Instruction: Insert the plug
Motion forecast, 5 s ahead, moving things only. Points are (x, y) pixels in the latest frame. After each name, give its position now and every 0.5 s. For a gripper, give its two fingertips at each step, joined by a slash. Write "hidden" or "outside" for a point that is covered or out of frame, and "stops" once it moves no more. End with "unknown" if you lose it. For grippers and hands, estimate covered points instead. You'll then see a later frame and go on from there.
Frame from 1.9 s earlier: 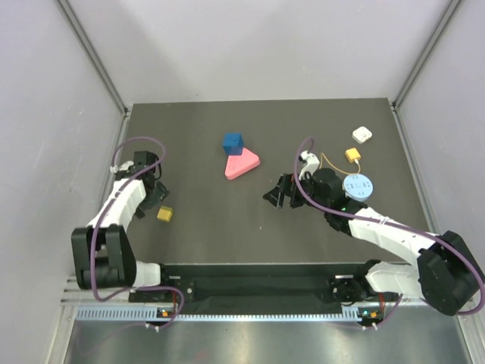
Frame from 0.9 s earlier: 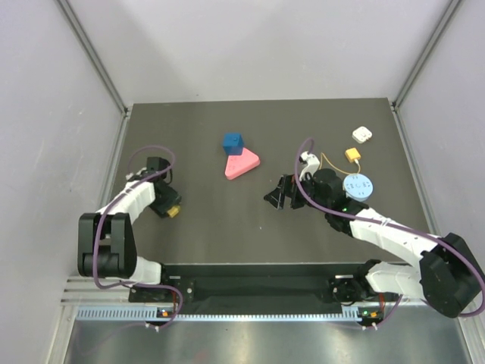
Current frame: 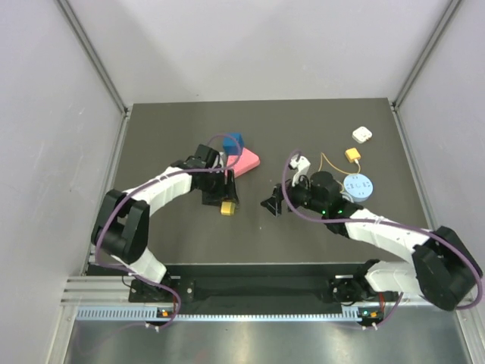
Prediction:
small yellow plug adapter: (227, 208) (227, 208) (227, 208) (227, 205) (230, 203) (232, 200) (233, 198) (233, 191) (227, 177) (223, 162) (230, 163)
robot's left gripper: (221, 204)/(237, 202) (197, 188)/(207, 176) (197, 194)/(205, 184) (204, 199)/(212, 192) (226, 197)/(234, 193) (230, 195)/(237, 191) (233, 195)/(236, 193) (234, 197)/(237, 195) (225, 179)/(230, 177) (219, 159)/(225, 159) (229, 163)/(235, 163)
robot's right gripper: (261, 202)/(278, 190) (233, 222)/(243, 200) (225, 216)/(233, 196) (229, 213)/(232, 205) (228, 206)/(232, 197) (230, 203)/(234, 192) (231, 202)/(235, 192) (232, 198)/(236, 188) (237, 203)/(251, 180) (275, 186)/(298, 176) (291, 181)/(315, 175)

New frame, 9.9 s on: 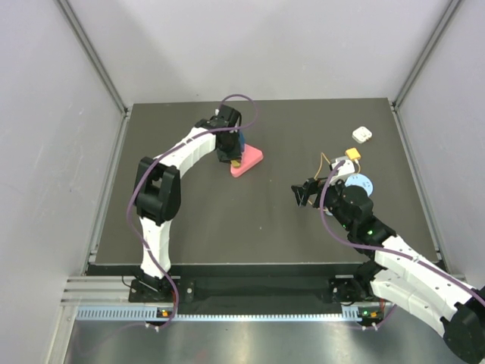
small yellow plug adapter: (236, 162) (237, 159) (237, 160) (232, 161) (213, 165) hidden (198, 163) hidden hidden hidden hidden
pink triangular power strip: (245, 159) (246, 156) (246, 155) (241, 156) (221, 160) (206, 162) stops
round light blue power strip: (358, 187) (358, 187) (358, 187) (358, 187) (358, 187) (358, 187) hidden (358, 187) (339, 193) (305, 202) (305, 202)
robot's left gripper: (232, 163)/(239, 162) (233, 160)/(239, 159) (234, 163)/(240, 162) (233, 162)/(239, 161) (214, 166)/(221, 165) (186, 185)/(208, 184) (185, 168)/(210, 167) (208, 184)/(229, 187) stops
robot's right gripper: (294, 185)/(318, 179) (294, 185)/(317, 179) (295, 187)/(318, 181) (295, 188)/(319, 182) (299, 192)/(323, 186) (302, 191)/(327, 188) (330, 176)/(356, 182) (354, 175)/(376, 185) (339, 184)/(352, 190) (318, 176)/(335, 183) (346, 154)/(367, 158)

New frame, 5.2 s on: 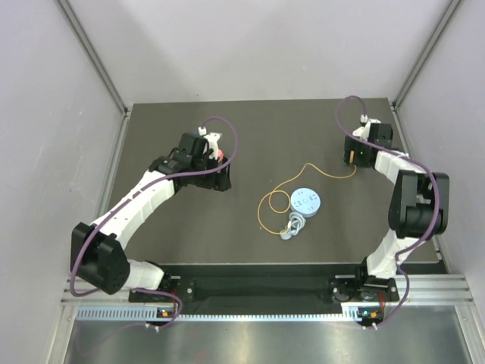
yellow charger with cable: (352, 155) (352, 156) (344, 153) (318, 140) (287, 140) (277, 151) (271, 161) (274, 158) (276, 145) (277, 144) (294, 127)
robot's left gripper: (210, 182)/(230, 186) (208, 177)/(227, 180) (209, 176)/(227, 179) (227, 151)/(240, 150) (249, 141)/(258, 140) (262, 152)/(267, 151) (265, 157)/(265, 157) (266, 153)/(266, 153) (266, 140)/(266, 140) (268, 141)/(268, 141) (261, 145)/(263, 142)
robot's right gripper: (344, 161)/(364, 163) (346, 152)/(359, 151) (347, 157)/(354, 156) (306, 140)/(314, 134) (280, 149)/(286, 139) (267, 162)/(272, 152) (266, 168)/(277, 152) (280, 160)/(295, 153) (281, 151)/(289, 147) (278, 147)/(281, 146) (289, 136)/(292, 136)

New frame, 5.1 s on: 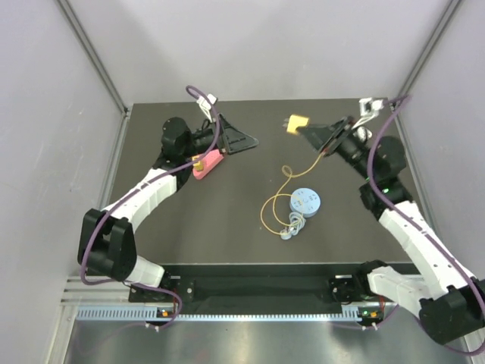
round light blue power strip: (305, 202) (305, 202) (305, 202) (305, 202) (305, 202) (304, 202) (303, 202) (299, 199) (295, 193) (296, 186) (298, 183)
yellow charger with cable: (297, 124) (359, 111) (369, 158) (327, 196) (316, 197) (314, 195) (311, 194) (306, 192) (302, 186) (304, 179) (306, 174)
robot's left gripper: (255, 143)/(258, 140) (231, 154)/(243, 150) (236, 173)/(249, 171) (249, 189)/(262, 186) (230, 178)/(243, 174) (227, 178)/(241, 176) (225, 178)/(239, 175) (224, 177)/(238, 174) stops
robot's right gripper: (300, 126)/(302, 125) (394, 59)/(400, 60) (369, 164)/(375, 165) (322, 197)/(327, 196) (316, 193)/(321, 191) (313, 193)/(318, 191) (312, 193)/(316, 191) (306, 192)/(310, 190) (301, 188)/(305, 186) (303, 177)/(309, 175) (299, 161)/(322, 156)

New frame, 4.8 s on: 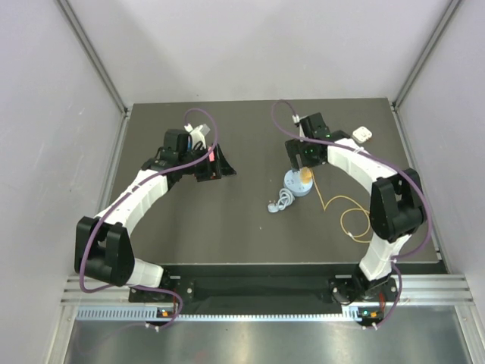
white plug adapter: (361, 135) (361, 135) (361, 135) (361, 135) (360, 136) (354, 137) (324, 138) (280, 132) (273, 137) (266, 144) (264, 143)
robot's left gripper: (221, 176)/(235, 172) (221, 176)/(235, 173) (221, 176)/(235, 173) (220, 176)/(234, 173) (220, 177)/(234, 173) (221, 177)/(233, 173) (236, 172)/(247, 172) (259, 157)/(274, 166) (261, 155)/(279, 165) (263, 153)/(279, 160) (265, 153)/(268, 154)
robot's right gripper: (296, 169)/(319, 162) (336, 134)/(360, 135) (348, 130)/(371, 131) (349, 131)/(371, 130) (347, 134)/(368, 132) (348, 137)/(363, 136) (312, 125)/(325, 130) (276, 128)/(283, 134) (272, 131)/(277, 138) (265, 137)/(270, 144) (264, 138)/(269, 145)

